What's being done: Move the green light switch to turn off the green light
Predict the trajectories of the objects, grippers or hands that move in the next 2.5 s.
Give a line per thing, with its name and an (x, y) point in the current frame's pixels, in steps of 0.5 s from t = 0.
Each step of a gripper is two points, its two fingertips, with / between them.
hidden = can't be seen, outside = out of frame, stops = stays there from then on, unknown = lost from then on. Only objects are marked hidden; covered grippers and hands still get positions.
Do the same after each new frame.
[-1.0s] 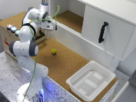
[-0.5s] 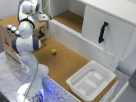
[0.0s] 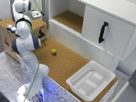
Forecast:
gripper: (29, 23)/(22, 25) (23, 22)/(16, 23) (18, 22)/(13, 24) (17, 25)/(16, 25) (18, 28)/(18, 28) (17, 27)/(17, 27)

